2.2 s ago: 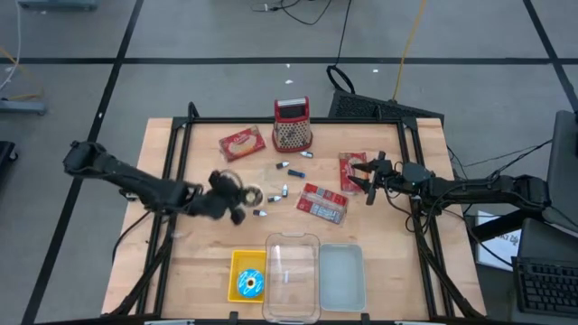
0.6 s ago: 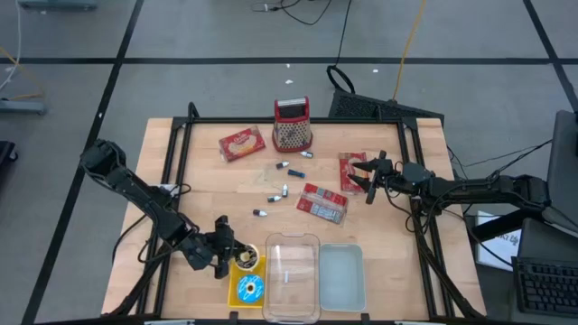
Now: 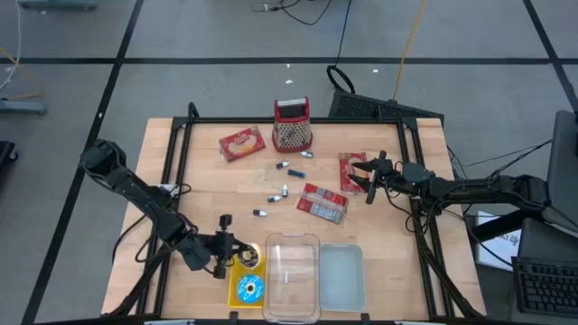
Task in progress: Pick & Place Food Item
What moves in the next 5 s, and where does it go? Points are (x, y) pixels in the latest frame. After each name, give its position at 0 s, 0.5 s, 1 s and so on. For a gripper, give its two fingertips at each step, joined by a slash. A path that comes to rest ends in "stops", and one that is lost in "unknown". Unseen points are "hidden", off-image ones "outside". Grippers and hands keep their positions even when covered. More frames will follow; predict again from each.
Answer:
chocolate frosted donut: (249, 256) (249, 264) (248, 267) (248, 265) (250, 262) (250, 264) (247, 268) stops
robot's left gripper: (250, 247)/(249, 249) (249, 257)/(249, 260) (248, 258)/(248, 262) (248, 256)/(248, 259) (248, 248)/(247, 258) (249, 249)/(248, 261) (248, 251)/(246, 262) (249, 216)/(248, 226) (242, 185)/(244, 193) (233, 160)/(237, 166) (233, 160)/(237, 166)

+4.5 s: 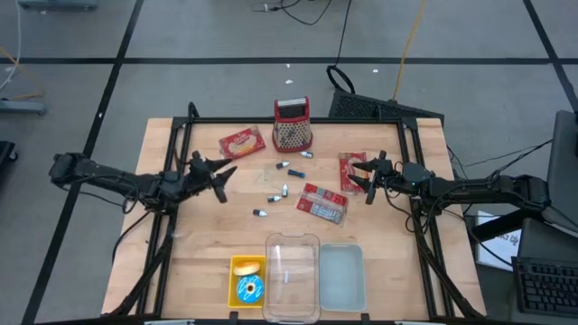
robot's left gripper: (233, 160)/(237, 166) (233, 160)/(237, 166) (233, 160)/(238, 166) (233, 160)/(238, 166) (233, 160)/(238, 166) (233, 160)/(238, 166) (238, 166)/(241, 174) (241, 172)/(243, 179) stops
robot's right gripper: (349, 175)/(352, 166) (349, 175)/(352, 166) (349, 175)/(352, 166) (349, 175)/(352, 166) (349, 175)/(352, 166) (349, 174)/(353, 164) (349, 176)/(353, 167) (349, 186)/(352, 176) (360, 192)/(362, 181) (361, 190)/(364, 179) (359, 186)/(360, 183)

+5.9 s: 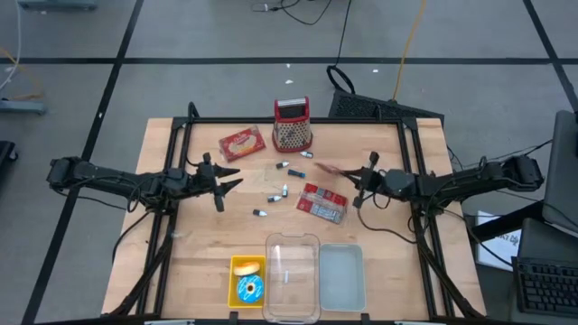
red snack packet: (332, 171) (324, 183) (318, 192) (316, 193) (315, 194) (314, 195) (314, 195) (314, 194) (316, 194) (317, 201) (306, 246)
robot's left gripper: (241, 171)/(243, 179) (241, 171)/(243, 179) (239, 164)/(242, 171) (247, 155)/(251, 162) (288, 168)/(291, 185) (313, 181)/(314, 198) (320, 186)/(320, 202) (319, 186)/(320, 197) (320, 191)/(320, 191) (308, 198)/(308, 198) (293, 256)/(293, 256)
robot's right gripper: (340, 171)/(340, 171) (337, 190)/(337, 190) (337, 190)/(337, 190) (335, 189)/(335, 189) (333, 192)/(333, 192) (333, 193)/(333, 193) (333, 193)/(333, 193) (333, 193)/(333, 193) (333, 193)/(333, 193) (336, 196)/(335, 191) (343, 198)/(339, 184)

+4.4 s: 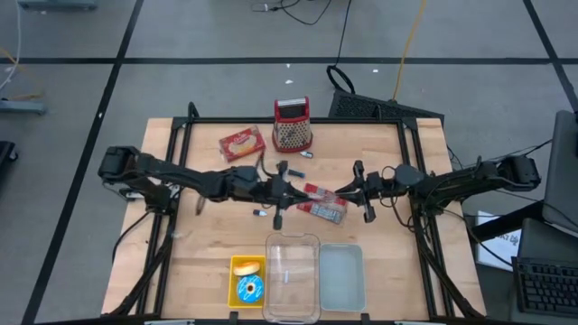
red snack packet: (318, 199) (309, 236) (296, 280) (289, 265) (294, 258) (296, 259) (294, 266) (293, 274) stops
robot's left gripper: (312, 199)/(312, 199) (297, 240)/(297, 240) (295, 289)/(295, 289) (285, 269)/(285, 269) (291, 262)/(291, 262) (293, 263)/(293, 264) (293, 261)/(292, 266) (290, 273)/(282, 286) (282, 253)/(274, 270) (244, 176)/(252, 185) (237, 154)/(245, 159)
robot's right gripper: (335, 194)/(334, 191) (342, 199)/(338, 184) (347, 194)/(343, 181) (348, 194)/(344, 179) (348, 194)/(344, 179) (348, 194)/(344, 180) (348, 193)/(345, 179) (348, 193)/(345, 179) (348, 193)/(345, 179) (346, 195)/(342, 181) (343, 197)/(340, 183)

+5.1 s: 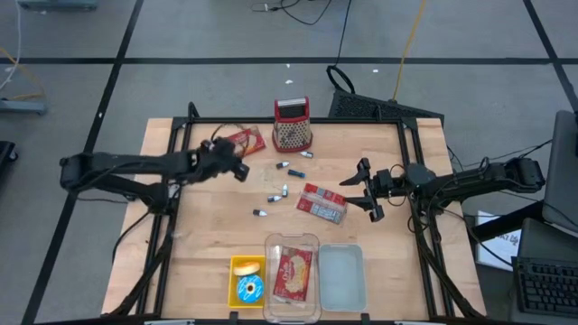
red snack packet: (242, 144) (242, 144) (243, 142) (246, 140) (249, 144) (258, 155) (275, 188) (288, 225) (291, 238) stops
robot's left gripper: (234, 150)/(242, 156) (225, 150)/(238, 159) (227, 153)/(237, 161) (232, 157)/(236, 160) (238, 165)/(239, 165) (243, 173)/(243, 174) (263, 205)/(263, 205) (270, 242)/(270, 242) (265, 258)/(265, 258) stops
robot's right gripper: (343, 197)/(340, 183) (341, 195)/(339, 181) (341, 194)/(338, 180) (341, 194)/(338, 180) (341, 194)/(338, 181) (341, 194)/(338, 181) (342, 210)/(337, 195) (328, 225)/(325, 208) (314, 227)/(313, 209) (307, 238)/(303, 223) (309, 234)/(306, 225)

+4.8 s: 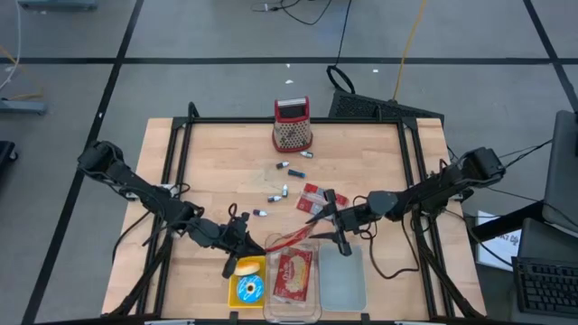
red snack packet: (291, 239) (290, 242) (303, 254) (298, 254) (293, 252) (295, 253) (297, 259) (295, 278) stops
robot's left gripper: (266, 254)/(266, 254) (266, 254)/(266, 254) (268, 235)/(268, 241) (258, 194)/(265, 207) (261, 191)/(267, 203) (262, 188)/(269, 200) (262, 186)/(269, 197) (264, 192)/(270, 203) (264, 193)/(271, 205) (265, 195)/(272, 206) (267, 198)/(273, 210)
robot's right gripper: (309, 236)/(306, 224) (309, 234)/(308, 231) (321, 243)/(321, 243) (319, 249)/(319, 249) (304, 249)/(304, 249) (307, 250)/(307, 250) (304, 262)/(302, 254) (316, 287)/(307, 277) (320, 245)/(317, 234) (334, 205)/(337, 196) (341, 202)/(343, 194)

